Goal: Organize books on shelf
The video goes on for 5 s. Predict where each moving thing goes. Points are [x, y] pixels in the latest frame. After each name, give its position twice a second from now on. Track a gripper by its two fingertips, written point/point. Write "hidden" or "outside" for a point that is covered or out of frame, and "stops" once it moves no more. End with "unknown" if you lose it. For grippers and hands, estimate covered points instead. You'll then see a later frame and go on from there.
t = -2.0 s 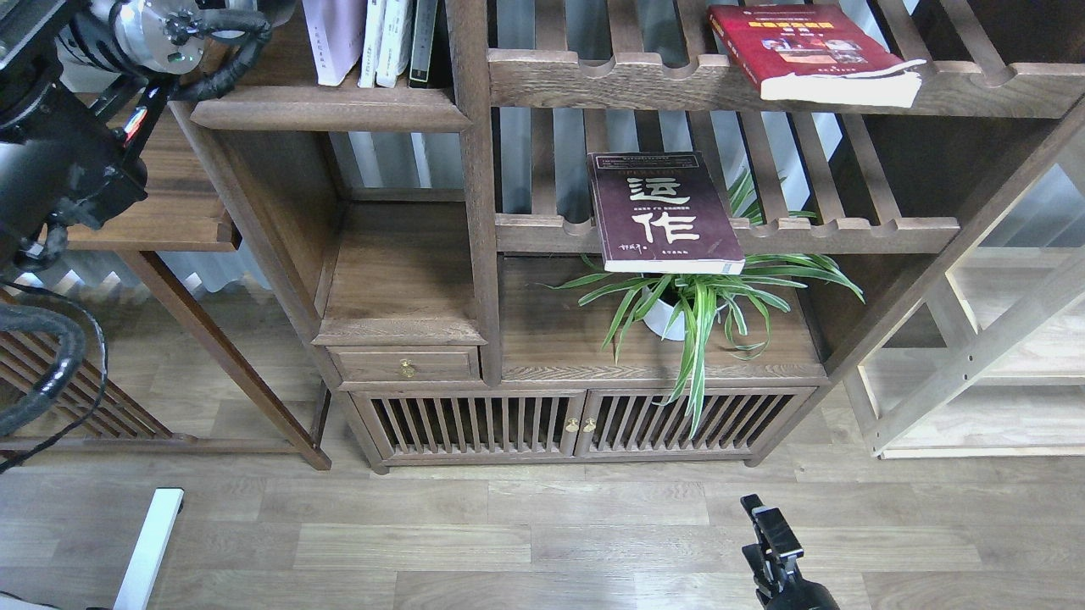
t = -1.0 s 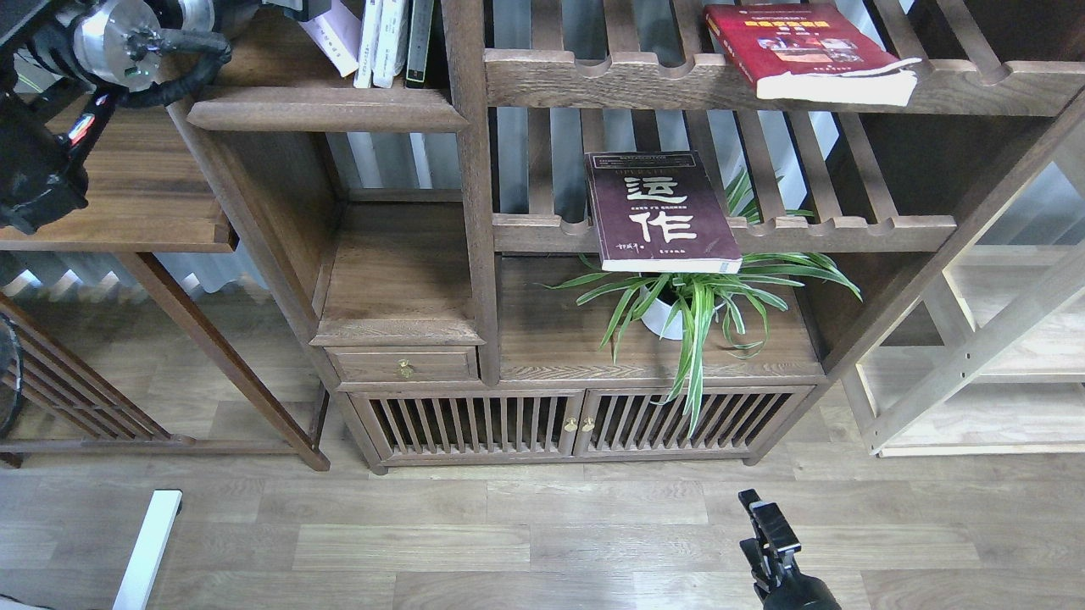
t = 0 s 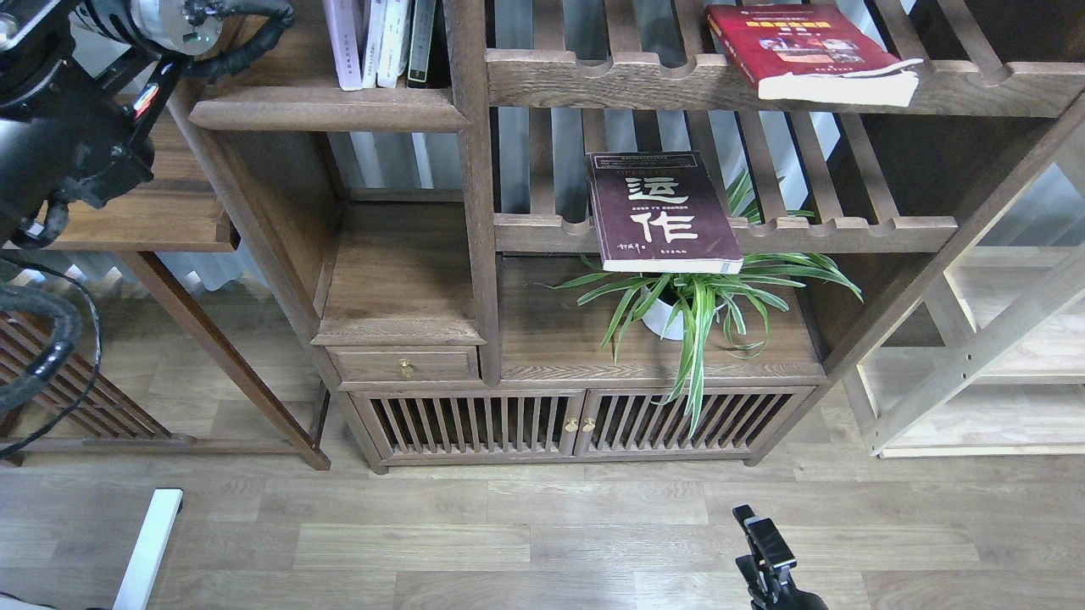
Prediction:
robot's left gripper: outside outside outside outside outside outside outside outside outside/[269, 1] [192, 53]/[298, 118] [230, 122]/[329, 173]
robot's right gripper: [775, 531]/[714, 550] [778, 537]/[716, 555] [781, 544]/[719, 562] [777, 544]/[716, 562] [780, 545]/[718, 563] [782, 546]/[720, 563] [781, 543]/[718, 559] [777, 536]/[715, 554] [817, 472]/[751, 485] [838, 461]/[771, 476] [833, 430]/[766, 447]

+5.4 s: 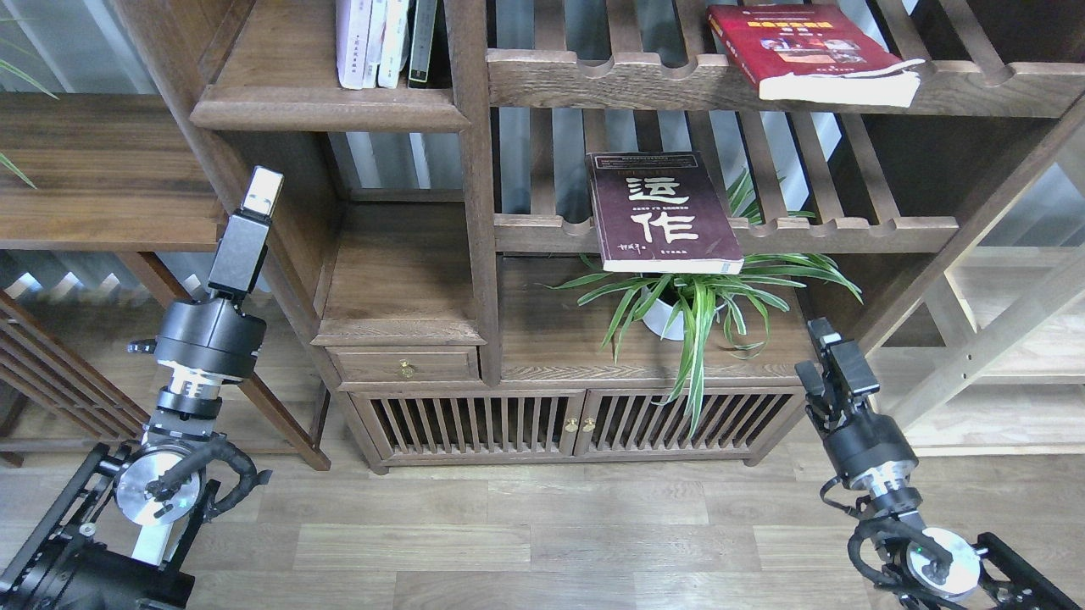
robot's left gripper: [231, 161]/[329, 202] [231, 177]/[328, 217] [231, 209]/[324, 245] [212, 256]/[303, 289] [205, 255]/[297, 287] [206, 254]/[298, 286] [205, 254]/[296, 286] [186, 252]/[279, 284] [176, 252]/[270, 283] stops
robot's right gripper: [842, 340]/[773, 358] [839, 348]/[770, 366] [816, 337]/[748, 349] [735, 326]/[670, 330] [748, 282]/[681, 282] [701, 296]/[636, 304] [692, 289]/[628, 296] [713, 246]/[649, 248] [704, 241]/[641, 244] [676, 243]/[647, 246] [676, 231]/[659, 233]

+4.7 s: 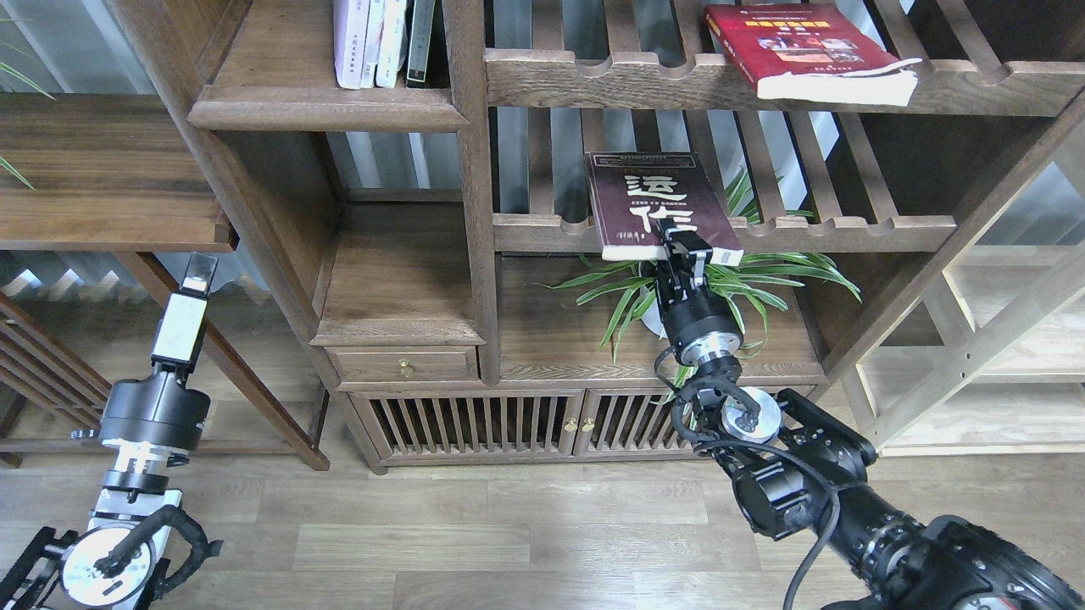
maroon book with white Chinese characters: [661, 207] [658, 207] [651, 205] [663, 192] [750, 237] [725, 319] [697, 404] [598, 438] [530, 430] [441, 437] [440, 454]
robot's left gripper: [168, 253]/[263, 283] [167, 254]/[263, 283] [163, 253]/[259, 281] [181, 250]/[275, 280] [238, 231]/[327, 268] [393, 176]/[477, 226] [482, 336]/[549, 391] [452, 438]/[519, 490] [369, 472]/[437, 520] [352, 477]/[419, 523] [346, 457]/[412, 505]
robot's right gripper: [671, 240]/[649, 243] [677, 228]/[674, 228] [649, 243]/[646, 243] [671, 223]/[669, 223] [758, 276]/[755, 276] [770, 328]/[768, 328] [713, 438]/[711, 438] [615, 475]/[614, 476] [552, 468]/[550, 469] [466, 475]/[464, 477] [465, 498]/[462, 500]

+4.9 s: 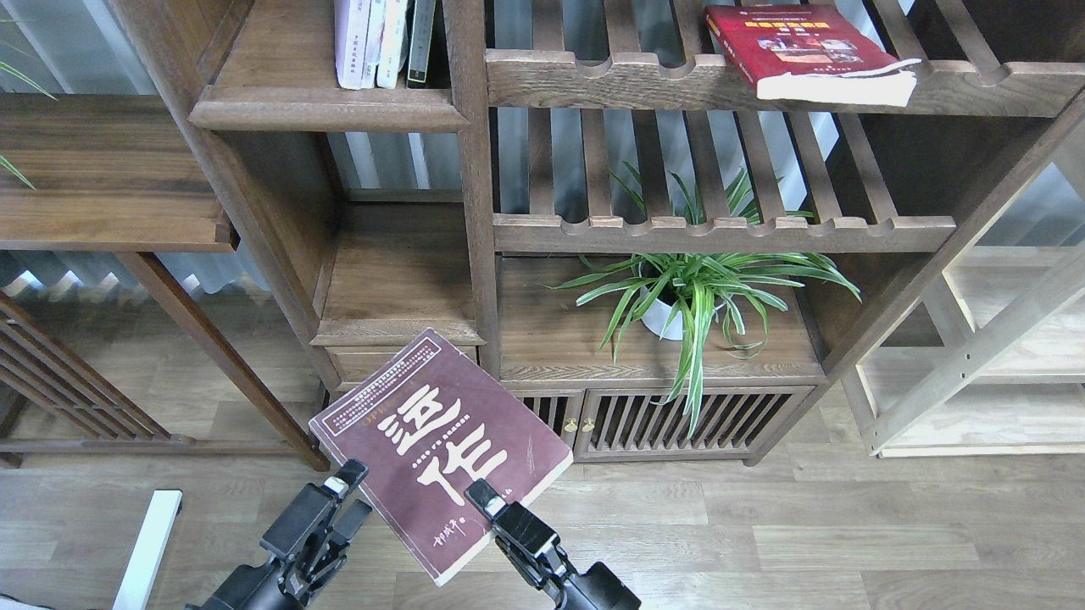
maroon book with white Chinese characters: [441, 454] [439, 456] [434, 454] [429, 452] [420, 452] [406, 449] [382, 430] [326, 350] [238, 227] [194, 200] [127, 164]
robot's left gripper: [344, 462]/[411, 510] [367, 429]/[426, 478] [395, 429]/[425, 455] [426, 446]/[432, 452] [423, 447]/[425, 448] [406, 452]/[408, 454] [386, 435]/[387, 437] [334, 359]/[336, 360] [263, 249]/[265, 251] [214, 229]/[216, 230] [148, 199]/[151, 202]
robot's right gripper: [464, 495]/[462, 497] [463, 497]/[461, 499] [460, 497]/[458, 499] [459, 500]/[457, 503] [462, 505]/[458, 510] [485, 496]/[436, 548] [571, 489]/[515, 540] [658, 452]/[601, 486] [700, 405]/[638, 423] [724, 391]/[661, 401] [727, 393]/[664, 402]

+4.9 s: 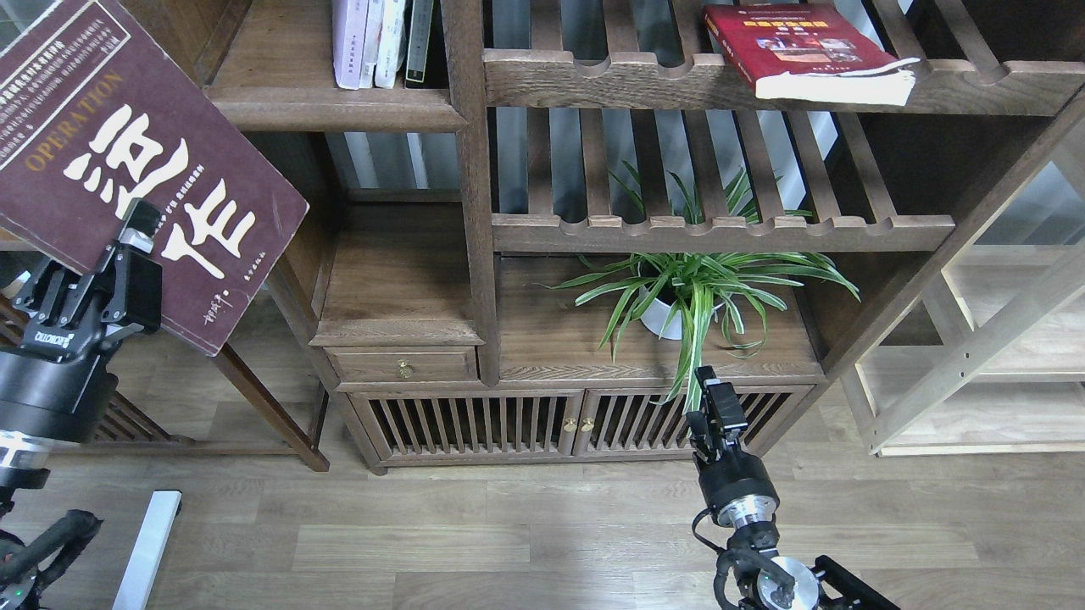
maroon book with white Chinese characters: [129, 169] [115, 121] [99, 70] [124, 20] [172, 8] [233, 6] [254, 3] [267, 6] [262, 22] [258, 37] [259, 37]
robot's left gripper: [149, 201]/[152, 203] [145, 159]/[148, 161] [92, 75]/[95, 78] outside outside outside outside outside outside outside outside
robot's right gripper: [728, 393]/[664, 403] [729, 392]/[666, 402] [729, 392]/[665, 402] [730, 399]/[667, 409] [732, 409]/[669, 418] [732, 412]/[669, 421] [732, 415]/[669, 424] [738, 428]/[675, 436] [748, 434]/[685, 443] [760, 435]/[695, 441] [758, 440]/[694, 446]

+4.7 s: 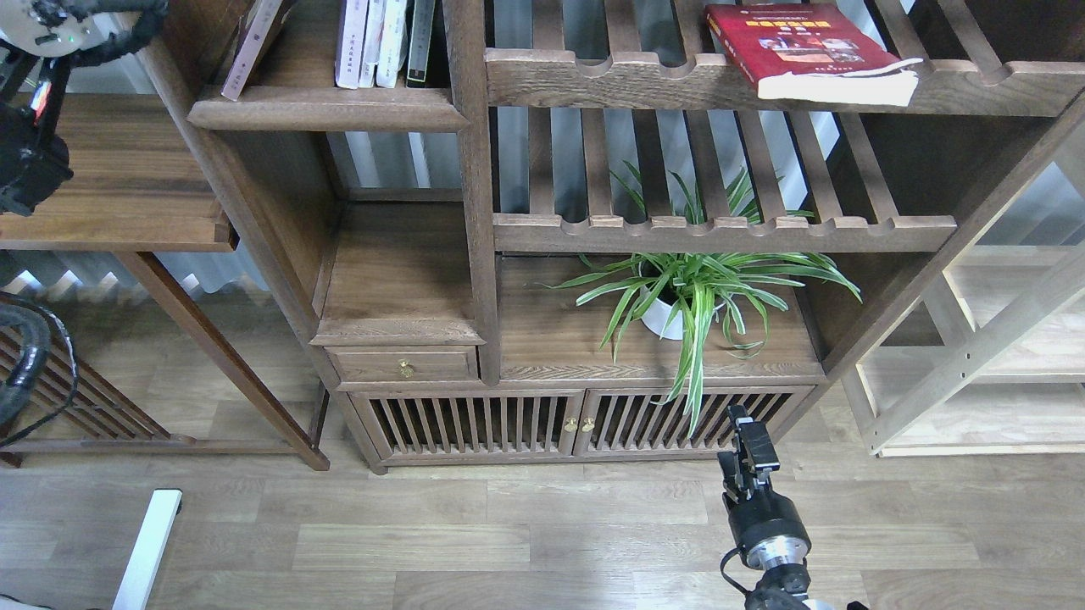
robot's left gripper: outside outside outside outside outside [255, 12]/[355, 96] [314, 125]/[390, 192] [282, 138]/[360, 199] [248, 141]/[324, 196] [239, 134]/[314, 187] [235, 130]/[311, 183]
robot's right gripper: [761, 435]/[696, 441] [753, 452]/[689, 459] [734, 487]/[671, 501] [758, 437]/[692, 453] [734, 345]/[666, 362] [763, 229]/[686, 240] [761, 234]/[684, 242] [776, 228]/[699, 231] [745, 150]/[661, 163] [774, 120]/[687, 131] [840, 85]/[749, 90]

